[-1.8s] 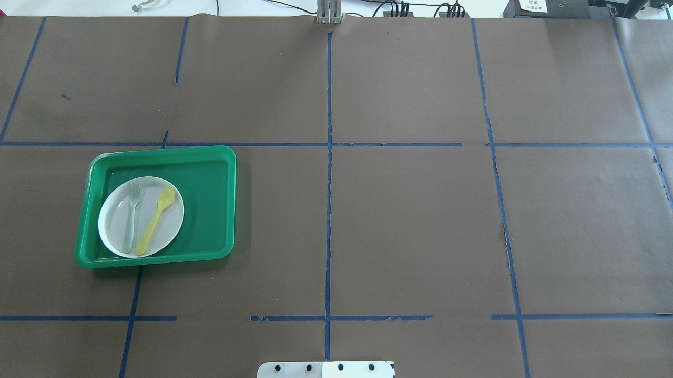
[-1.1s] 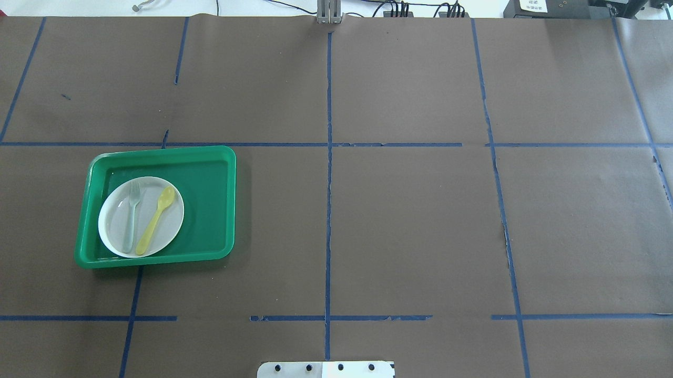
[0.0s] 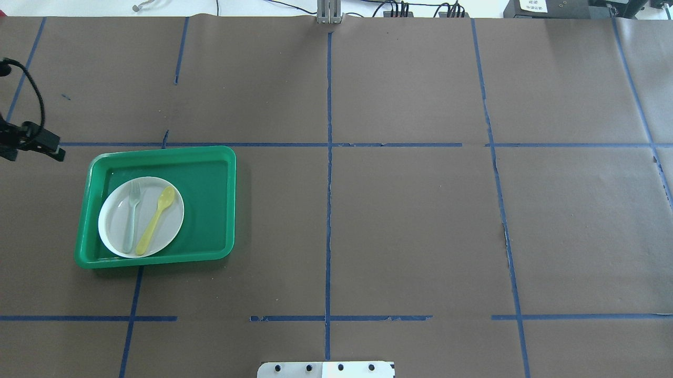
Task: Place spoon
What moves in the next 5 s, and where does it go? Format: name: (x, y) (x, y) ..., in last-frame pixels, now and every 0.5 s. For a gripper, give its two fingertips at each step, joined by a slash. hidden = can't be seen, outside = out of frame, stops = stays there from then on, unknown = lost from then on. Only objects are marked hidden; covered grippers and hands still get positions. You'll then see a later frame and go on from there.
yellow plastic spoon: (157, 218) (157, 218) (157, 218) (157, 218) (157, 218) (157, 218) (157, 218) (155, 218) (151, 214) (138, 198) (138, 183)
robot's left gripper: (14, 155)/(58, 157) (83, 183)/(126, 182) (116, 204)/(156, 201) (130, 216)/(166, 214) (138, 220)/(170, 219) (142, 220)/(171, 220) (145, 220)/(168, 220) (151, 221)/(160, 221) (151, 218)/(157, 217) (132, 199)/(139, 199) (141, 184)/(148, 184)

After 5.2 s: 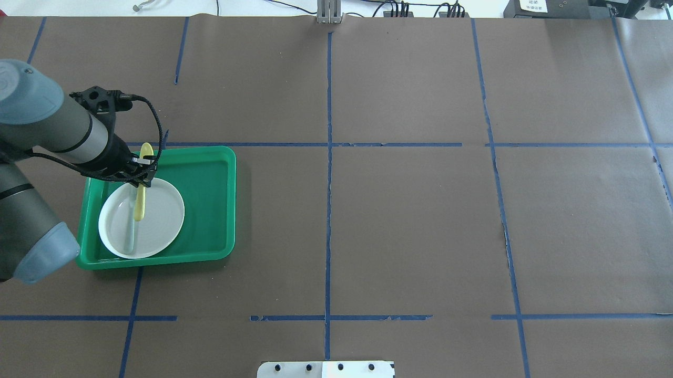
yellow plastic spoon: (143, 180) (194, 196) (203, 202) (207, 206) (210, 209) stops
robot's left gripper: (159, 183)/(167, 182) (194, 201)/(202, 200) (201, 209)/(207, 208) (197, 211)/(214, 209) (164, 179)/(207, 173) (115, 146)/(163, 137) (7, 125)/(58, 126) outside outside stops

